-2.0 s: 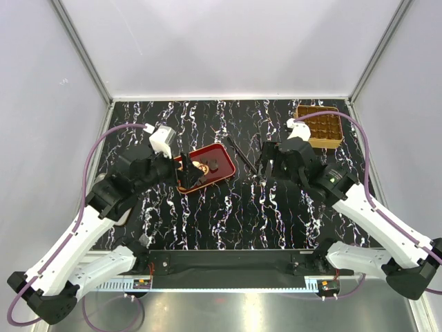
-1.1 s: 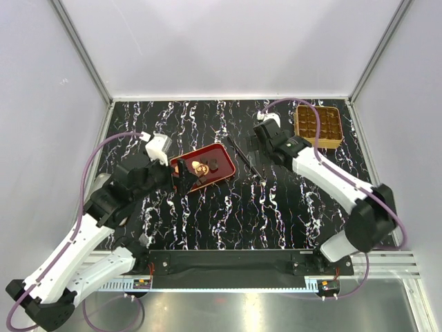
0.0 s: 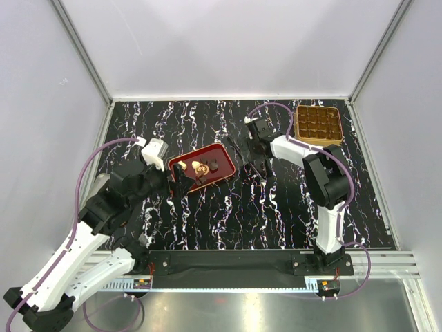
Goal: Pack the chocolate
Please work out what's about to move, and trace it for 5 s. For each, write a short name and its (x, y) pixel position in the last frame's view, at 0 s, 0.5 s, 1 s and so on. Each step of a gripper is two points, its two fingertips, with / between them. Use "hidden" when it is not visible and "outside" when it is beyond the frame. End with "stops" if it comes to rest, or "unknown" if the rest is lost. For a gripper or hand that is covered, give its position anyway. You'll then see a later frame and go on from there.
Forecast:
metal tongs: (251, 158) (251, 158) (257, 155) (258, 145) (250, 153) (233, 165) (230, 176) (230, 179) (230, 176) (231, 173) (245, 158)
round dark chocolate: (214, 167) (214, 167) (214, 167) (214, 167) (214, 167) (214, 167) (214, 167) (214, 166) (215, 165) (216, 162) (232, 148)
robot's right gripper: (245, 161)/(266, 156) (245, 160)/(264, 155) (253, 159)/(268, 155) (257, 146)/(271, 144) (242, 155)/(254, 153) (229, 173)/(240, 168) (226, 184)/(237, 178) (226, 185)/(236, 179) (226, 184)/(235, 179) (227, 178)/(235, 174) (236, 167)/(244, 163)

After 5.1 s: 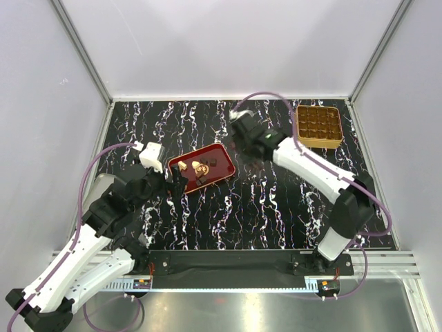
metal tongs: (247, 156) (313, 115) (333, 118) (333, 118) (334, 117) (321, 116) (253, 140) (230, 170) (227, 174) stops
round dark chocolate: (234, 146) hidden hidden hidden hidden hidden (337, 111) stops
robot's right gripper: (242, 160)/(250, 157) (308, 116)/(317, 117) (327, 120)/(336, 122) (329, 120)/(337, 122) (327, 119)/(339, 122) (321, 113)/(332, 116) (242, 144)/(254, 142) (227, 175)/(237, 170) (222, 176)/(233, 171) stops

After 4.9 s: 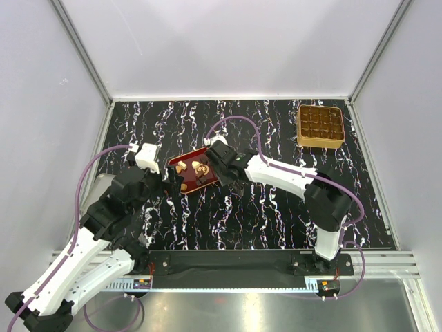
metal tongs: (227, 176) (226, 174) (228, 170) (257, 148) (311, 120) (327, 117) (328, 119) (327, 117) (279, 131) (237, 153) (223, 168)
robot's right gripper: (223, 179)/(232, 175) (223, 178)/(231, 173) (225, 176)/(232, 172) (244, 156)/(252, 153) (311, 119)/(320, 121) (322, 118)/(330, 120) (322, 120)/(331, 122) (320, 119)/(331, 122) (277, 121)/(288, 122) (227, 168)/(236, 162) (220, 173)/(229, 166)

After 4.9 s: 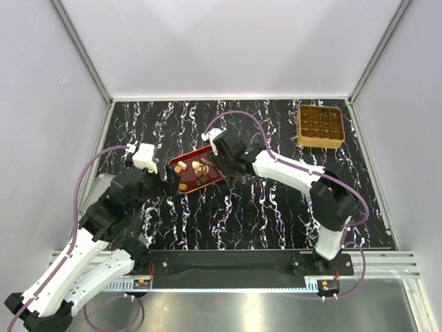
metal tongs: (222, 167) (224, 171) (224, 170) (239, 153) (286, 126) (314, 115) (315, 115) (309, 117) (266, 134) (233, 153) (218, 164)
small dark chocolate: (204, 161) (204, 161) (206, 160) (224, 142) hidden hidden hidden hidden (315, 111) stops
robot's right gripper: (220, 172)/(229, 165) (221, 175)/(229, 168) (222, 175)/(228, 169) (224, 161)/(230, 156) (298, 125)/(306, 125) (310, 116)/(318, 117) (312, 120)/(320, 122) (308, 118)/(319, 120) (263, 126)/(274, 125) (224, 165)/(234, 159) (213, 169)/(222, 160)

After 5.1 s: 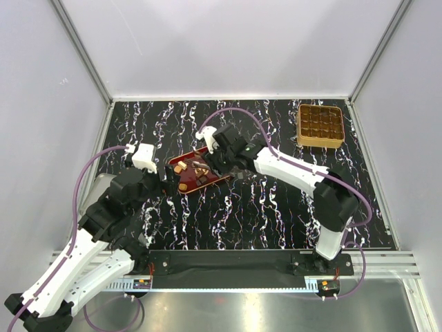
metal tongs: (215, 166) (216, 169) (217, 170) (217, 170) (220, 168) (229, 162) (275, 131) (311, 117) (311, 118) (307, 116) (282, 121)
cream white chocolate: (195, 165) (195, 165) (195, 165) (197, 162) (200, 160) (211, 154) (257, 123) hidden hidden hidden hidden
robot's right gripper: (212, 172)/(220, 164) (215, 175)/(222, 166) (214, 175)/(221, 167) (216, 173)/(222, 166) (218, 172)/(224, 165) (222, 171)/(229, 165) (279, 130)/(288, 128) (309, 115)/(319, 116) (307, 118)/(317, 119) (305, 115)/(317, 116) (268, 123)/(280, 122)

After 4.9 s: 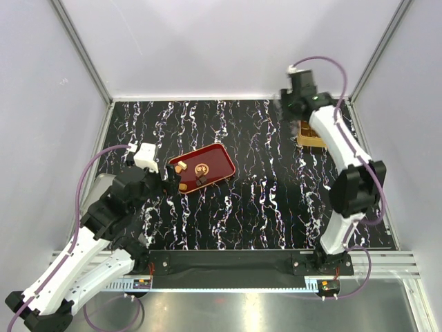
metal tongs: (287, 117) (243, 153) (216, 178) (216, 179) (219, 171) (228, 162) (296, 133) (329, 123) (332, 124) (334, 123) (292, 121)
brown milk chocolate: (200, 174) (200, 174) (200, 174) (201, 170) (204, 161) (207, 153) hidden hidden hidden hidden hidden
robot's right gripper: (280, 117)/(292, 117) (223, 168)/(234, 162) (212, 184)/(223, 177) (212, 188)/(221, 180) (212, 180)/(220, 174) (220, 165)/(228, 160) (297, 126)/(306, 127) (325, 123)/(333, 126) (329, 125)/(337, 128) (328, 124)/(340, 127) (292, 119)/(304, 120)

